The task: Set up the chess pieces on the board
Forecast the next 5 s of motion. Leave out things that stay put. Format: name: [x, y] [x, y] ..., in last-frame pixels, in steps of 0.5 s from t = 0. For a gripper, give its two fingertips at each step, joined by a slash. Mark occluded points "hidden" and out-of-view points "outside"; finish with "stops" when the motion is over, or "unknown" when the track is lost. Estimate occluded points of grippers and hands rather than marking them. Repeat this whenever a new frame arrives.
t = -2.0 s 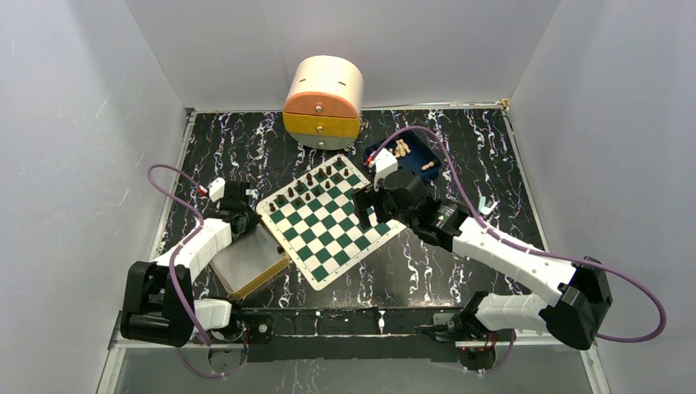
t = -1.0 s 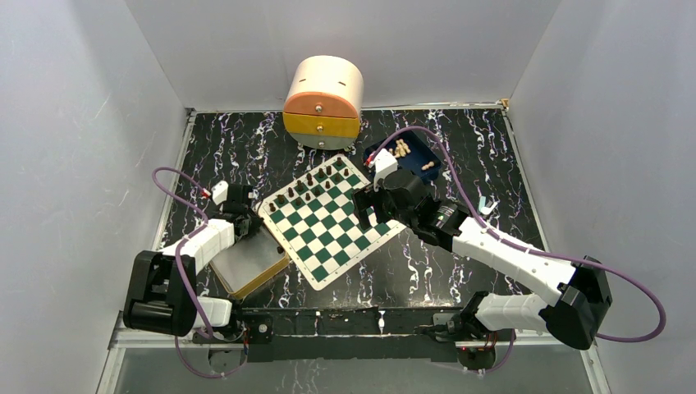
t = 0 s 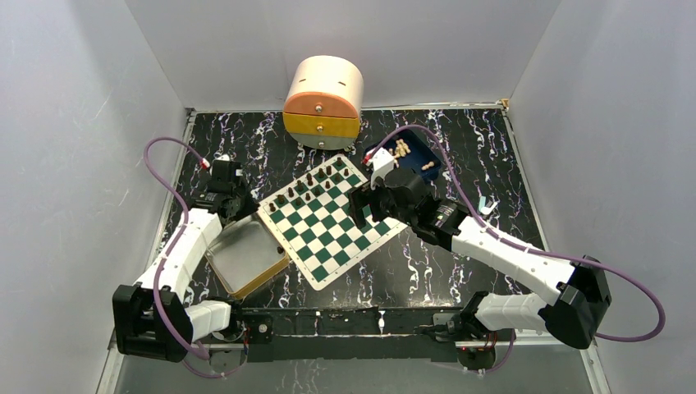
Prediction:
dark chess pawn: hidden [303, 217] [313, 221] [320, 225] [320, 221] [319, 217] [319, 214] [318, 212] [318, 211] [316, 211] [308, 208]
robot's left gripper: [251, 210]/[253, 208] [283, 211]/[285, 211] [315, 225]/[317, 225] [319, 227]/[321, 226] [317, 222]/[319, 221] [314, 216]/[318, 216] [314, 213]/[318, 213] [314, 211]/[317, 211] [314, 211]/[317, 211] [315, 212]/[318, 211] [304, 207]/[307, 207]
robot's right gripper: [347, 210]/[373, 193] [330, 223]/[338, 200] [322, 234]/[319, 214] [319, 231]/[316, 220] [317, 222]/[317, 218] [314, 219]/[315, 214] [314, 216]/[315, 212] [314, 214]/[315, 210] [315, 213]/[316, 209] [315, 213]/[316, 209] [317, 227]/[325, 199]

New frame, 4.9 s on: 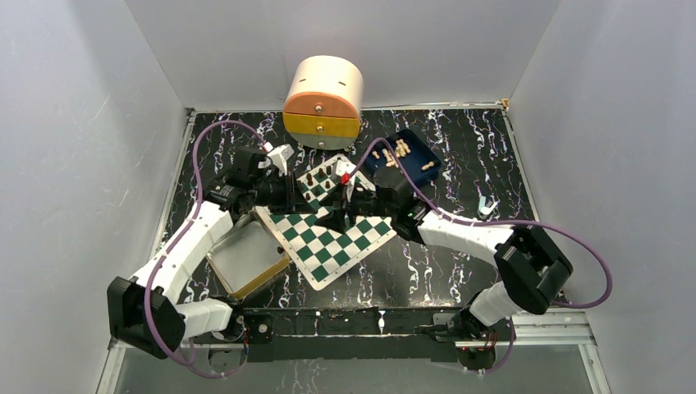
dark chess pawn: [314, 210] [292, 204] stops
robot's left gripper: [310, 210]/[313, 210] [291, 206]/[294, 206] [291, 207]/[294, 207] [289, 207]/[291, 207] [287, 205]/[290, 206] [286, 208]/[289, 208] [284, 207]/[289, 208] [281, 199]/[293, 201] [255, 204]/[269, 202] [264, 221]/[273, 222] [268, 221]/[272, 224]
robot's right gripper: [314, 222]/[319, 203] [328, 217]/[340, 185] [336, 215]/[350, 184] [338, 213]/[353, 182] [339, 214]/[354, 183] [339, 214]/[354, 183] [340, 215]/[355, 184] [339, 215]/[354, 184] [342, 217]/[358, 187] [347, 212]/[365, 184] [348, 214]/[366, 185]

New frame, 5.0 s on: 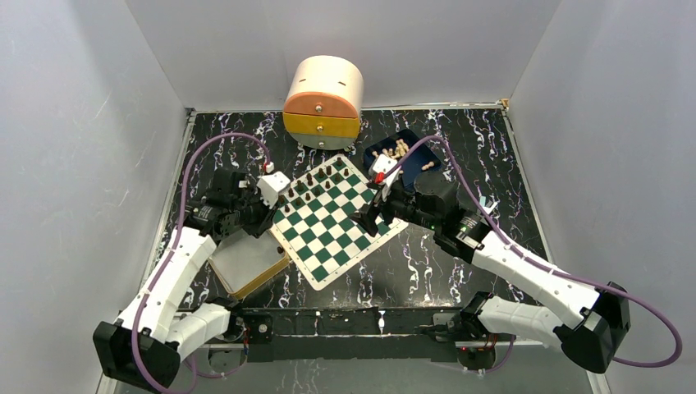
robot's left gripper: [268, 221]/[272, 224] [271, 241]/[274, 246] [249, 182]/[269, 187] [208, 153]/[230, 141] [173, 163]/[187, 144] [166, 169]/[179, 151] stops
robot's right gripper: [348, 214]/[366, 185] [347, 213]/[365, 185] [325, 208]/[339, 186] [279, 223]/[280, 209] [261, 257]/[256, 248] [272, 254]/[266, 246] [277, 255]/[272, 248] [278, 255]/[273, 248] [262, 254]/[262, 254] [263, 249]/[259, 243] [271, 246]/[267, 239]

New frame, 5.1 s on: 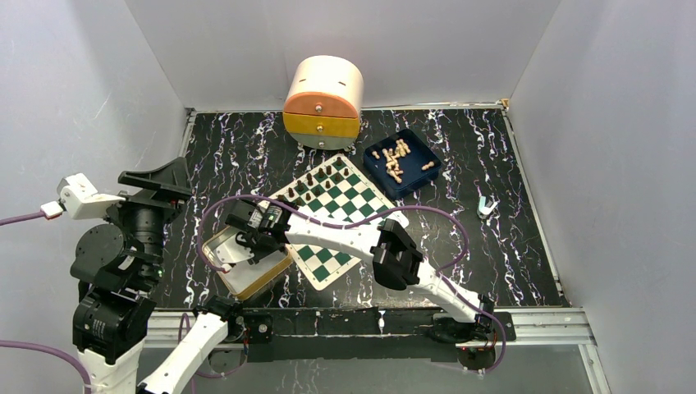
robot's left gripper: [165, 174]/[181, 155] [165, 175]/[181, 156] [168, 175]/[184, 157] [169, 176]/[185, 157] [170, 176]/[187, 158] [171, 177]/[188, 158] [173, 178]/[190, 159] [173, 179]/[193, 161] [209, 184]/[227, 176] [262, 236]/[270, 232] [261, 252]/[270, 244]
robot's right gripper: [272, 247]/[267, 239] [276, 251]/[271, 243] [279, 248]/[274, 240] [278, 248]/[276, 246] [262, 259]/[262, 259] [243, 259]/[243, 259] [229, 262]/[229, 262] [232, 269]/[230, 262] [266, 206]/[270, 201] [296, 228]/[297, 227] [291, 244]/[292, 244]

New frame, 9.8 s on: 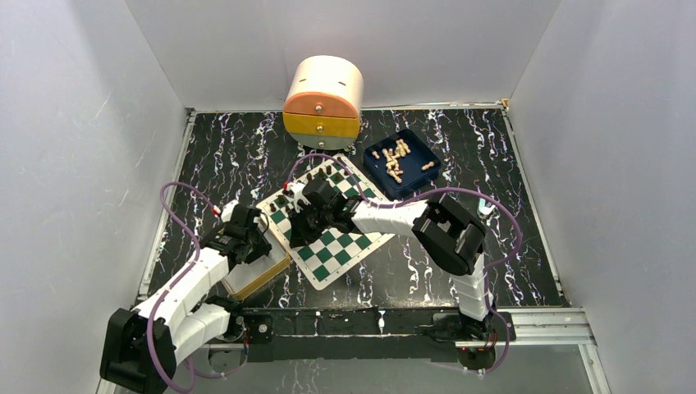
robot's left gripper: [260, 252]/[266, 247] [261, 251]/[266, 248] [263, 252]/[267, 250] [261, 244]/[264, 243] [258, 218]/[261, 216] [275, 206]/[278, 206] [280, 214]/[283, 214] stops
robot's right gripper: [290, 245]/[291, 244] [290, 245]/[291, 244] [290, 245]/[291, 244] [290, 245]/[291, 244] [284, 241]/[302, 225] [312, 238]/[332, 221] [317, 232]/[338, 216] [319, 229]/[340, 213] stops

